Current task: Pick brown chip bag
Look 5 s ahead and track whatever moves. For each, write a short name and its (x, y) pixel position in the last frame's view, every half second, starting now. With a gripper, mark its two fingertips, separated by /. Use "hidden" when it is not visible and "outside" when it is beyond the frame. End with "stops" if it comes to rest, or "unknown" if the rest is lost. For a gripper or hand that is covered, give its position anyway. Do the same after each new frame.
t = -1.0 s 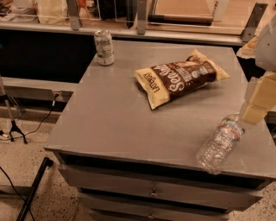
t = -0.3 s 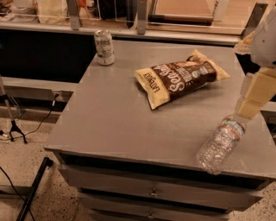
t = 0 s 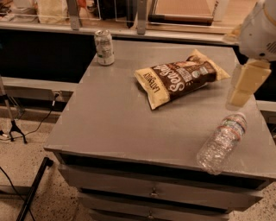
brown chip bag: (180, 79) (180, 79) (180, 79) (180, 79) (180, 79) (180, 78) (179, 77) (178, 75) (178, 73) (177, 71) (179, 64)
robot gripper: (232, 109)/(223, 41) (219, 95)/(204, 31) (206, 85)/(187, 27) (199, 88)/(179, 35) (193, 95)/(175, 45) (189, 91)/(175, 54) (185, 87)/(176, 62) (182, 81)/(175, 66) (180, 77)/(177, 68) (179, 74)/(177, 64) (180, 65)/(177, 56)

